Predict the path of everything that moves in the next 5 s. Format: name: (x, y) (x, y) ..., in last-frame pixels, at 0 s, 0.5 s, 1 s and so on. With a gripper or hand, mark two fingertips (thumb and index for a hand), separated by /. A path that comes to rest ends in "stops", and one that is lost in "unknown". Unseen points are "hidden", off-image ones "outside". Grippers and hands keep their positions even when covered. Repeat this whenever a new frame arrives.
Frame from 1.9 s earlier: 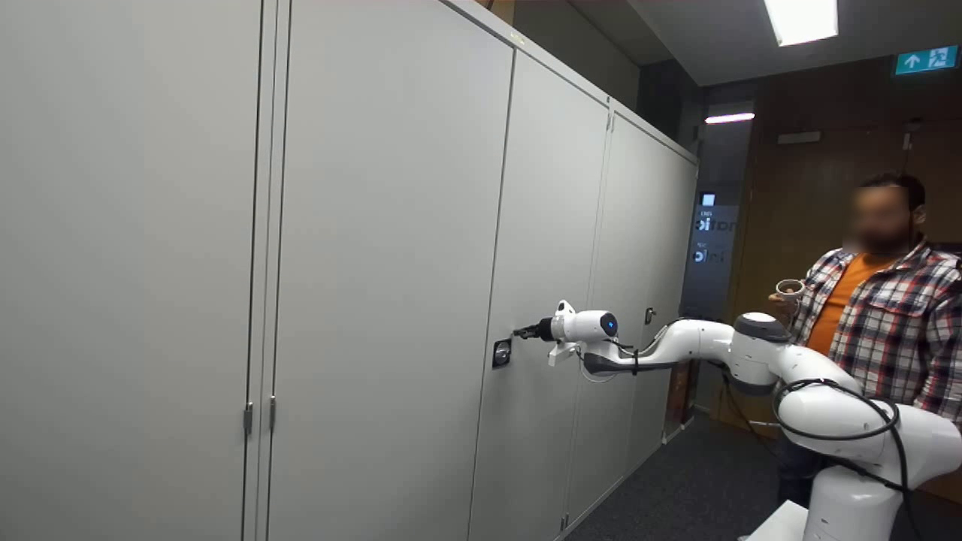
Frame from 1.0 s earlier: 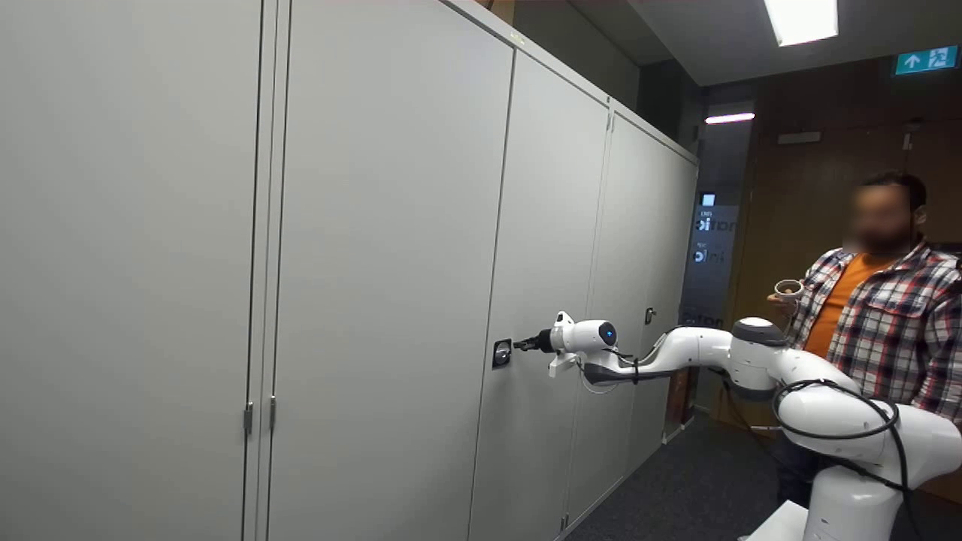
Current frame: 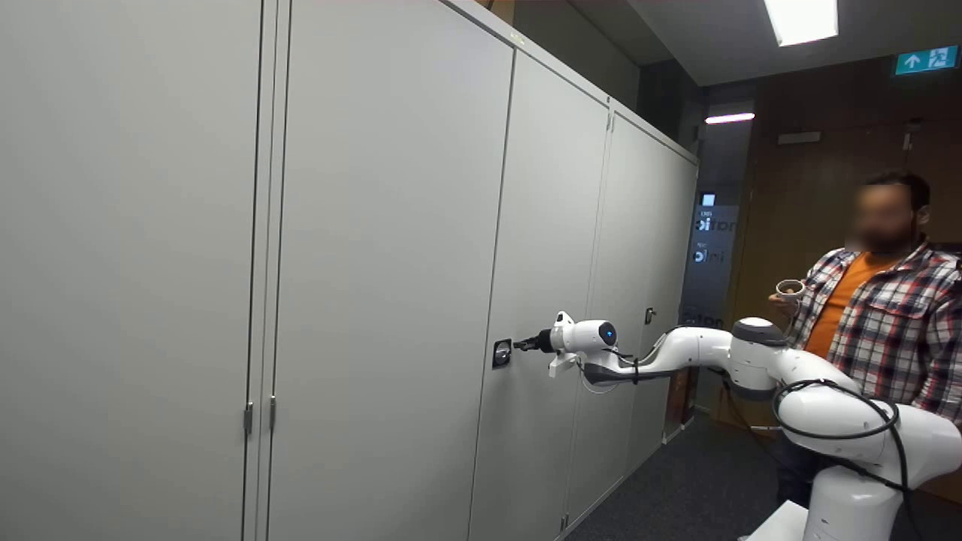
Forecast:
white VR controller: (789, 293) (791, 293) (796, 296) (824, 307) hidden hidden hidden hidden hidden hidden hidden
human hand: (780, 295)/(771, 301) (782, 295)/(772, 301) (787, 298)/(778, 303) (815, 309)/(806, 313) (915, 338)/(908, 344) outside outside outside outside outside outside

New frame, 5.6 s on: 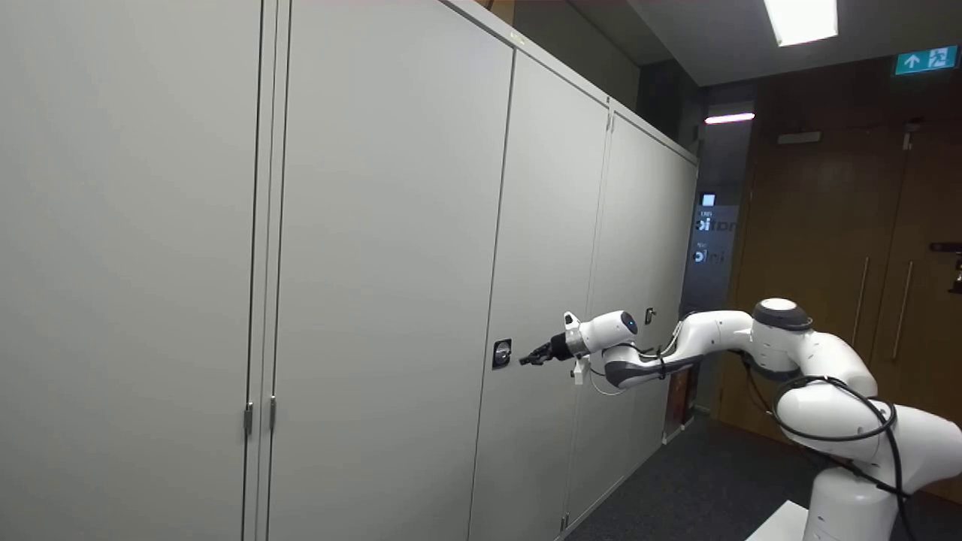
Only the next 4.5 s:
gripper: (520, 361)/(519, 361) (528, 366)/(528, 366) (530, 365)/(530, 366) (543, 371)/(543, 371) (559, 363)/(559, 363) (569, 355)/(570, 356) (570, 349)/(571, 349) stops

